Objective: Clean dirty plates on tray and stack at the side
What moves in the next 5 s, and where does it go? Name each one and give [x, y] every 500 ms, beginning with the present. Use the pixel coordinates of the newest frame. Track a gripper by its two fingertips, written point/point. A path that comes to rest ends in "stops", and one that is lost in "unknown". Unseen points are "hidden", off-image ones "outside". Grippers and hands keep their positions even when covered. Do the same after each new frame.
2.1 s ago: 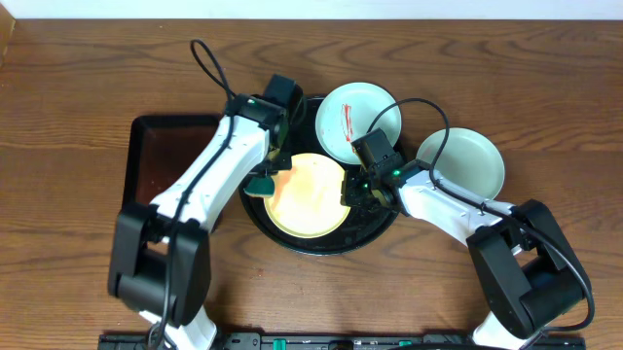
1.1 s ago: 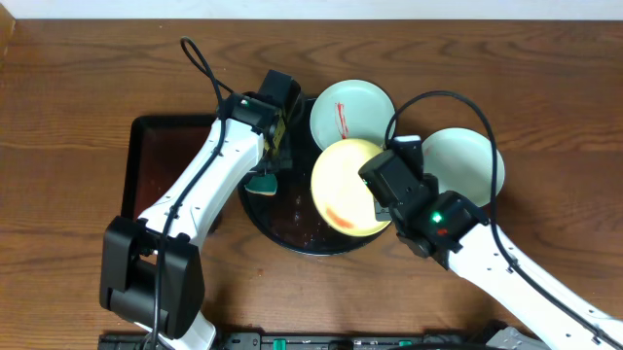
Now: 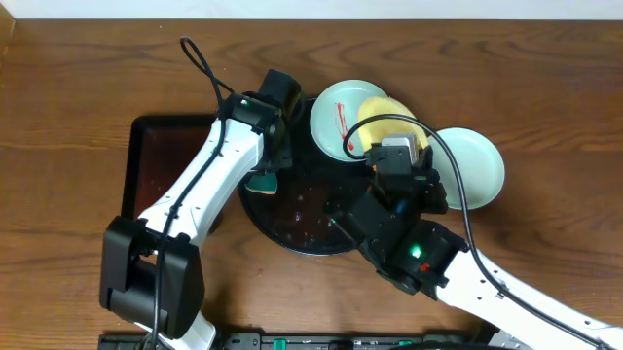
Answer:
yellow plate: [394, 140] [391, 140] [394, 173] [439, 164] [457, 170] stops
pale green plate: [352, 121] [352, 121] [352, 121] [352, 121] [352, 121] [352, 121] [352, 121] [350, 125] [339, 145] [327, 165] [328, 165]
robot's right gripper: [429, 149]/[429, 149] [424, 149]/[424, 149] [429, 168]/[429, 168] [499, 171]/[499, 171] [505, 182]/[505, 182] [488, 166]/[509, 177] [409, 128]/[426, 132] [377, 145]/[396, 150] [366, 163]/[372, 164] [354, 191]/[365, 192] [353, 152]/[373, 149]

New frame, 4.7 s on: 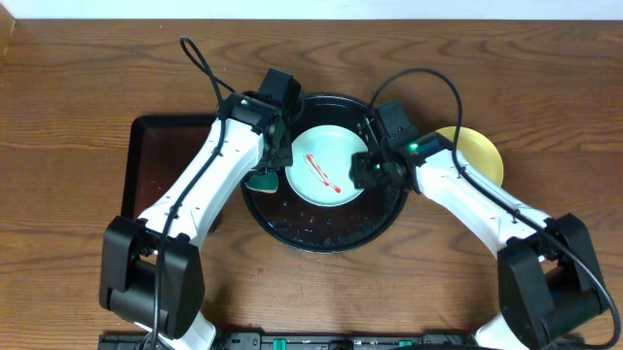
pale green plate: [328, 165] [328, 165] [326, 166] [328, 173] [329, 179] [330, 182] [329, 181] [326, 179] [322, 179] stops
green and yellow sponge: [264, 175] [264, 175] [264, 175] [281, 176] [299, 177] [314, 187] [327, 191] [322, 183] [308, 186] [315, 190] [315, 181]
robot's left gripper: [264, 160]/[266, 160] [264, 160]/[266, 160] [264, 160]/[266, 160] [265, 158]/[268, 158] [289, 159]/[291, 159] [319, 186]/[321, 186] [340, 184]/[342, 184] [315, 167]/[317, 167] [293, 180]/[295, 180] [310, 184]/[312, 184] [328, 174]/[330, 174]
robot's right gripper: [352, 176]/[370, 175] [354, 148]/[369, 145] [363, 154]/[364, 154] [375, 175]/[375, 175] [373, 185]/[373, 185] [372, 184]/[372, 184] [372, 184]/[372, 184] [367, 182]/[367, 182] [363, 181]/[363, 181] stops

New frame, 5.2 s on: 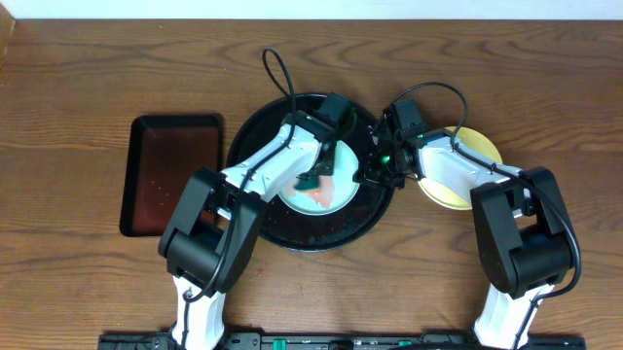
pale green plate: [317, 175] [316, 176] [316, 177] [316, 176] [316, 176] [316, 175] [316, 174] [319, 179] [359, 174] [377, 151] [376, 146]
green and yellow sponge: [310, 176] [307, 182] [327, 193] [305, 185] [317, 189] [326, 185] [296, 172] [273, 173] stops
robot's left gripper: [303, 164]/[305, 164] [312, 178]/[315, 178] [342, 183]/[344, 183] [289, 166]/[291, 166] [327, 191]/[329, 192] [336, 175]/[338, 176] [280, 160]/[282, 160] [272, 162]/[274, 162] stops
robot's right gripper: [357, 180]/[357, 180] [356, 180]/[356, 180] [357, 180]/[357, 180] [356, 180]/[356, 180] [356, 180]/[356, 180] [356, 180]/[356, 180] [356, 180]/[356, 180] [360, 186]/[360, 186] [403, 172]/[403, 172] [421, 151]/[421, 151] [415, 143]/[415, 143]

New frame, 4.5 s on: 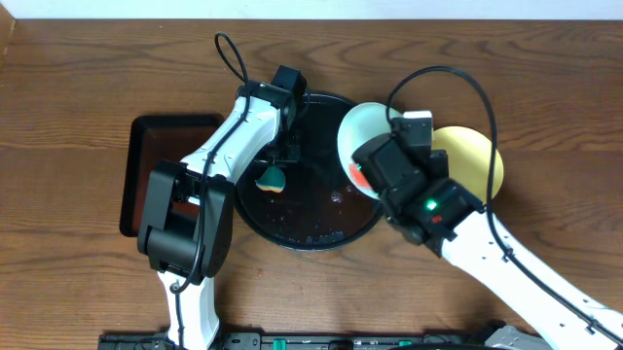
pale green plate: [377, 151] [376, 146] [374, 142] [382, 148] [421, 160] [460, 161] [458, 166] stops
green and yellow sponge: [274, 173] [274, 173] [274, 174] [274, 174] [275, 174] [275, 174] [248, 168] [180, 152] [184, 175] stops
robot's left gripper: [274, 162]/[276, 162] [276, 163]/[278, 163] [276, 163]/[278, 163] [276, 163]/[278, 163] [276, 163]/[279, 163] [278, 163]/[280, 163] [262, 161]/[265, 161] [178, 138]/[181, 137] [173, 169]/[190, 164] [164, 165]/[197, 157] [164, 141]/[203, 131]
robot's right gripper: [421, 151]/[421, 151] [415, 143]/[415, 143] [422, 139]/[422, 139] [422, 153]/[422, 153] [475, 162]/[475, 162] [509, 182]/[509, 182] [482, 173]/[508, 186] [478, 159]/[508, 172] [475, 159]/[506, 172] [475, 170]/[507, 183] [496, 154]/[550, 172]

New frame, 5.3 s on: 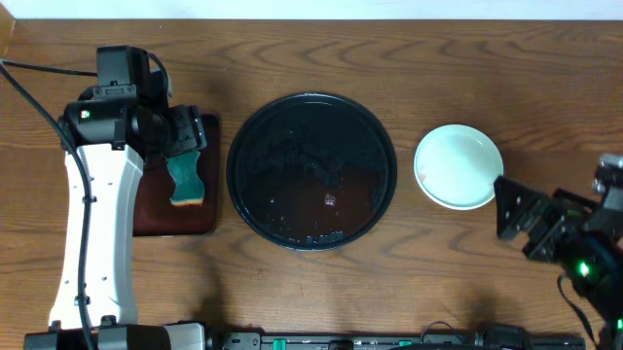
robot's left gripper: [164, 141]/[203, 131] [164, 141]/[203, 131] [164, 141]/[203, 131] [164, 141]/[204, 131] [164, 141]/[204, 131] [164, 141]/[204, 131] [158, 137]/[199, 128] [162, 170]/[205, 167] [179, 197]/[217, 196] stops
robot's right gripper: [501, 179]/[555, 192] [496, 216]/[554, 224] [453, 211]/[510, 188] [435, 211]/[486, 193] [440, 208]/[491, 194] stops

